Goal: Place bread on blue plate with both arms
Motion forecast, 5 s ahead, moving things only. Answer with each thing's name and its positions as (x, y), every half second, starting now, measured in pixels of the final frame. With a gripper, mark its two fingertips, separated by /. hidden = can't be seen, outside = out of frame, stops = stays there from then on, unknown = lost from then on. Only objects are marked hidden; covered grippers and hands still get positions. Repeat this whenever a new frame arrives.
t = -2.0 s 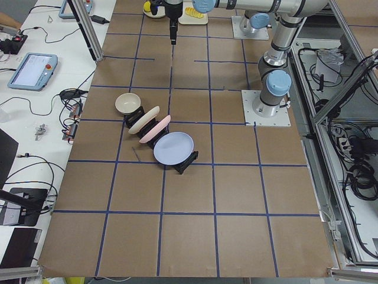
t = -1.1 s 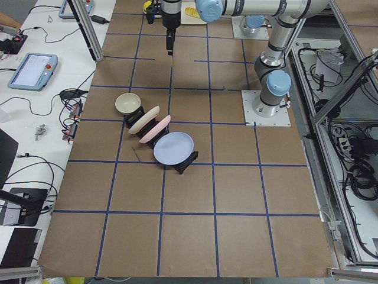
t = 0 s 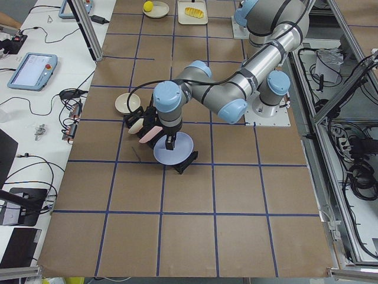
blue plate: (174, 148) (174, 148) (174, 148) (174, 148) (174, 147) (174, 147) (180, 134) (187, 119) (192, 102) (187, 77) (182, 53)
left gripper: (169, 150)/(170, 147) (166, 160)/(167, 157) (162, 170)/(165, 166) (159, 177)/(163, 172) (159, 174)/(162, 170) (159, 171)/(161, 169) (166, 154)/(168, 152) (174, 135)/(175, 133) (180, 114)/(180, 112) (174, 88)/(175, 86) (168, 62)/(169, 60)

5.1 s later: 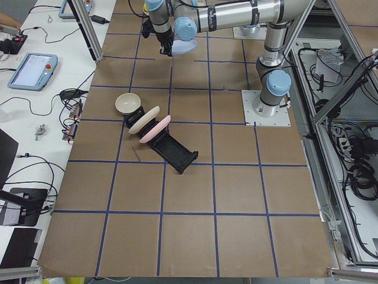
blue plate: (181, 47) (175, 47) (171, 49) (170, 52) stops
yellow ridged bread: hidden hidden hidden hidden hidden hidden (172, 41) (170, 46) (168, 50) (168, 55) (169, 57)
left gripper: (167, 56)/(168, 54) (163, 57)/(163, 55) (159, 58)/(160, 56) (157, 59)/(158, 56) (159, 58)/(159, 54) (171, 48)/(171, 46) (178, 42)/(178, 40) stops
right gripper: outside outside outside outside outside outside (173, 42)/(173, 40) (171, 47)/(171, 44) (169, 51)/(169, 49) (169, 55)/(170, 52) (170, 49)/(171, 47)

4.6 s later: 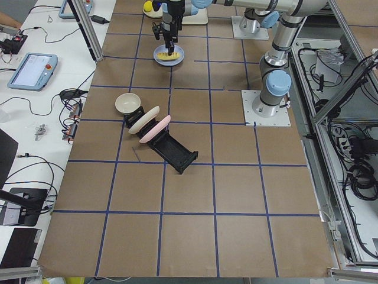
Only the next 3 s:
right gripper: (169, 56)/(170, 53) (170, 48)/(171, 45) (171, 41)/(171, 38) (172, 35)/(172, 33) stops

